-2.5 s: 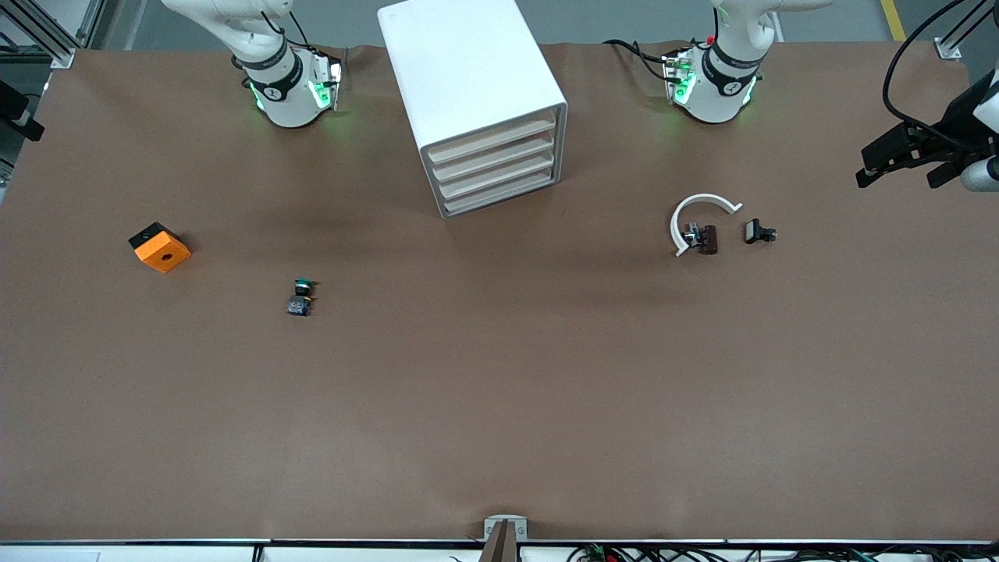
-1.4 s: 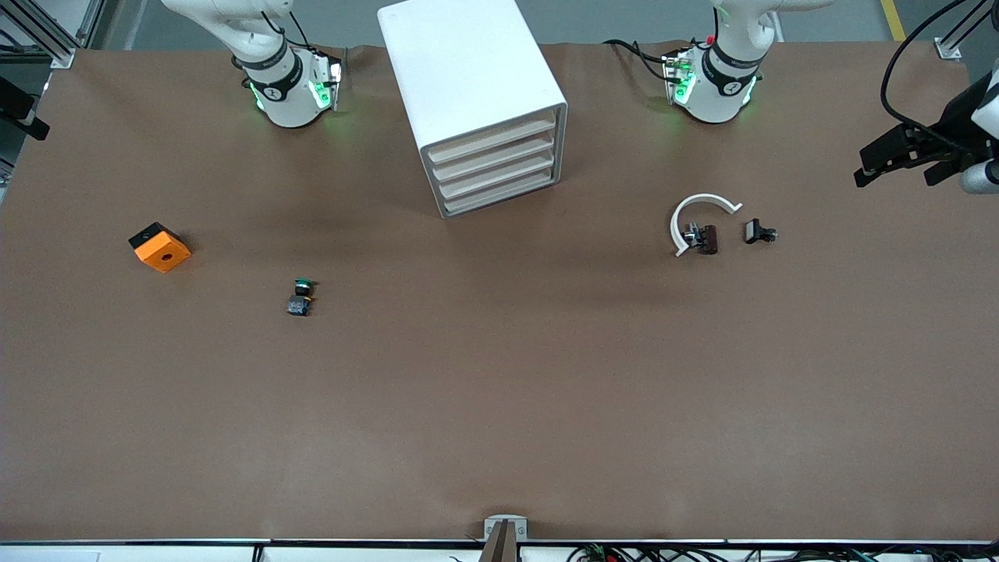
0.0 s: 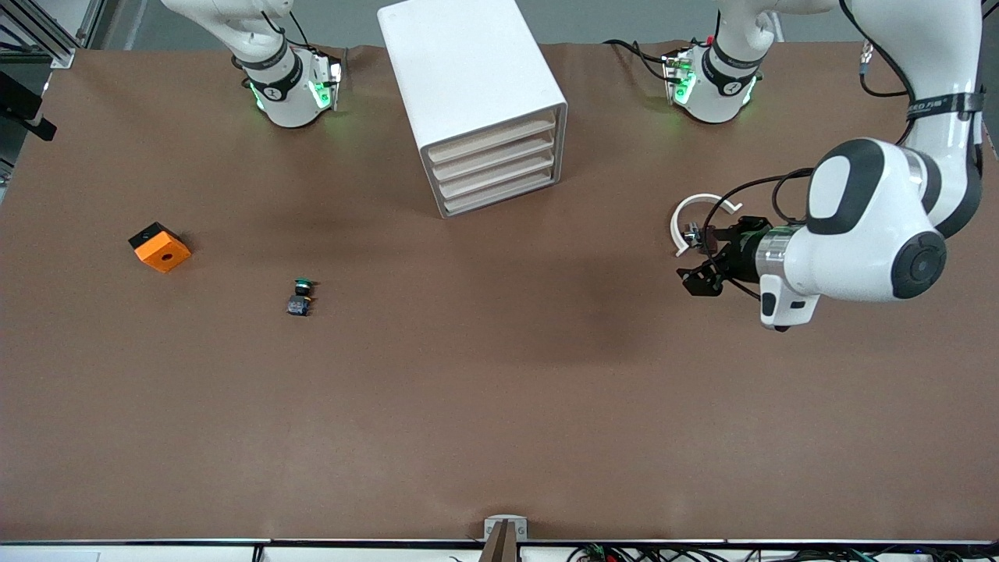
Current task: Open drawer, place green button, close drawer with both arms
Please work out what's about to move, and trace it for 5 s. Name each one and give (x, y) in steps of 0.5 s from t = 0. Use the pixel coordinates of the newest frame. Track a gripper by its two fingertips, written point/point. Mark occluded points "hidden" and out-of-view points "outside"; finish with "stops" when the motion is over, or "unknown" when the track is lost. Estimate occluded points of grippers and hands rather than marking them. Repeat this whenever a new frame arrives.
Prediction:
robot's left gripper: (682, 272)/(714, 237) (645, 277)/(664, 233) (612, 262)/(620, 220) (590, 243)/(597, 204) (564, 236)/(572, 200) (552, 234)/(557, 202) (543, 224)/(544, 197) (530, 204)/(530, 181) (520, 182)/(520, 167) (521, 174)/(520, 163) (519, 169)/(519, 161)
robot's right gripper: outside/(51, 135) outside/(50, 135) outside/(49, 134) outside/(46, 134) outside/(44, 132) outside/(44, 132) outside/(44, 132) outside/(41, 132) outside/(41, 132) outside/(40, 132) outside/(60, 162)

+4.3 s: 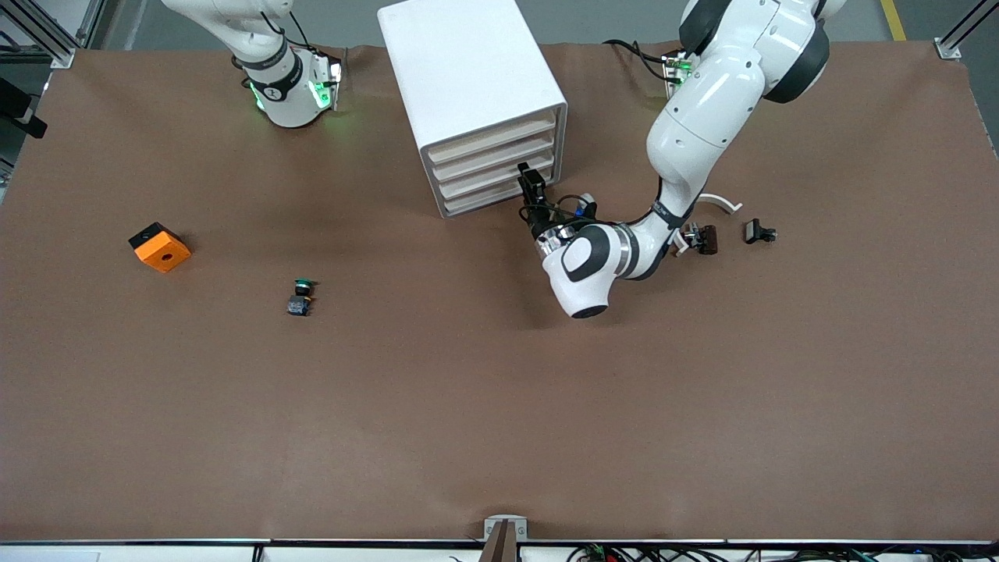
white drawer: (496, 175) (496, 175) (497, 175) (499, 179) (501, 183) (504, 187) (506, 192) stops
robot's left gripper: (520, 176)/(520, 163) (520, 171)/(519, 162) (519, 166)/(518, 161) (522, 171)/(522, 167) (534, 186)/(533, 181) (544, 196)/(544, 192) (555, 210)/(555, 206) (561, 216)/(561, 212) (568, 228)/(566, 210) (570, 226)/(571, 200) (575, 222)/(584, 189)
robot's right gripper: outside/(41, 132) outside/(44, 141) (25, 198)/(84, 203) (31, 226)/(90, 230) (105, 268)/(158, 276) (161, 295)/(207, 303) (227, 297)/(268, 304) (264, 289)/(304, 292) (277, 297)/(316, 298) (279, 300)/(315, 302) (290, 300)/(308, 302)

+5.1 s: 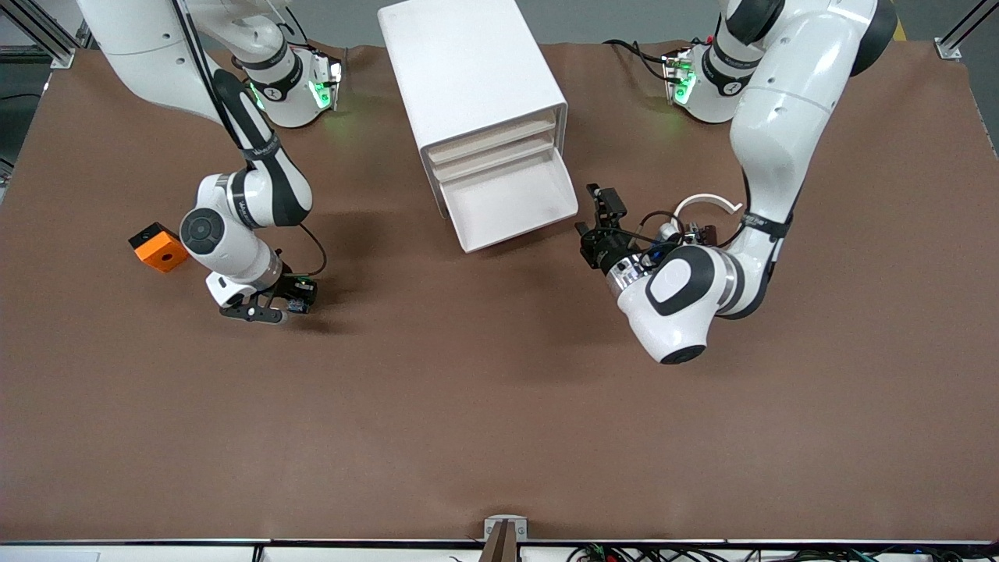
green push button: (300, 295) (294, 277) (358, 241) (426, 208) (485, 211) (510, 203) (523, 199) (530, 197) (536, 196) (542, 195) (545, 195)
robot's left gripper: (578, 221)/(588, 186) (617, 222)/(631, 178) (666, 236)/(688, 190) (692, 258)/(726, 221) (697, 280)/(737, 264) (690, 308)/(731, 301) (692, 319)/(732, 306) (658, 310)/(698, 295) (615, 292)/(656, 278) (622, 299)/(662, 284) (622, 302)/(662, 287)
robot's right gripper: (290, 298)/(308, 300) (283, 275)/(300, 283) (347, 230)/(362, 246) (420, 203)/(429, 222) (474, 201)/(479, 221) (504, 194)/(507, 213) (517, 192)/(519, 210) (527, 192)/(529, 210) (533, 191)/(535, 209) (538, 191)/(540, 209) (540, 184)/(544, 208)

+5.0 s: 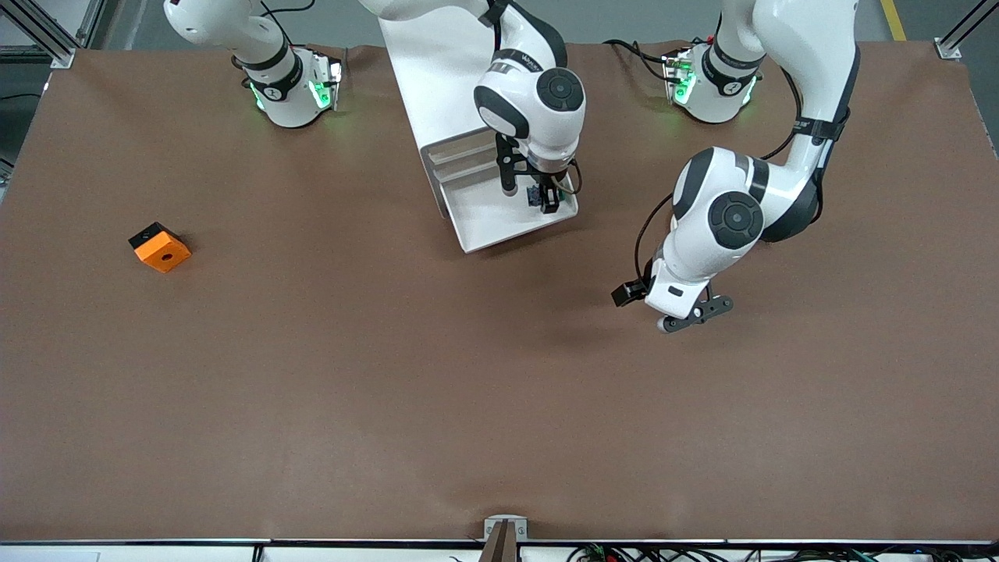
white drawer: (509, 198) (509, 198) (509, 198) (509, 198) (509, 198) (509, 198) (506, 196) (503, 191) (500, 184) stops
robot's left gripper: (622, 302)/(662, 287) (621, 302)/(661, 287) (612, 300)/(651, 284) (577, 285)/(616, 268) (542, 262)/(581, 248) (522, 250)/(560, 237) (510, 241)/(548, 229) (500, 230)/(537, 218) (492, 221)/(530, 209) (485, 212)/(522, 200) (480, 202)/(516, 190)
robot's right gripper: (540, 183)/(544, 209) (526, 180)/(533, 218) (477, 184)/(496, 226) (386, 183)/(424, 221) (260, 200)/(316, 223) (136, 213)/(198, 217) (80, 248)/(144, 243) (73, 250)/(137, 246) (54, 241)/(121, 239) (14, 212)/(84, 213) (15, 183)/(84, 183)

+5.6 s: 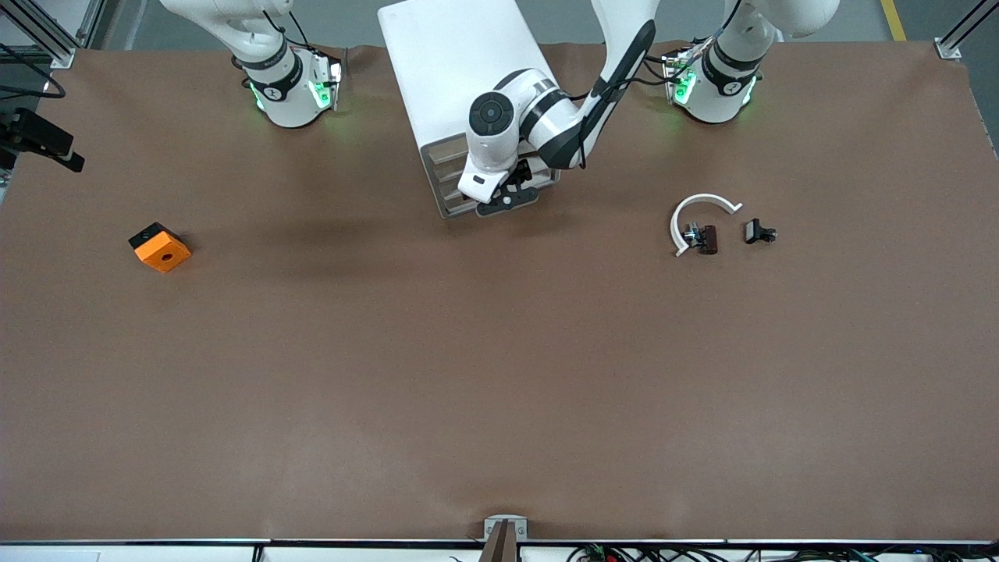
robot's left gripper: (477, 197)/(513, 185) (474, 205)/(511, 193) (492, 245)/(530, 233) (566, 284)/(607, 275) (663, 283)/(709, 279) (750, 262)/(798, 258) (808, 238)/(861, 233) (850, 211)/(908, 207) (859, 218)/(922, 216) (849, 196)/(912, 195) (852, 192)/(916, 191)

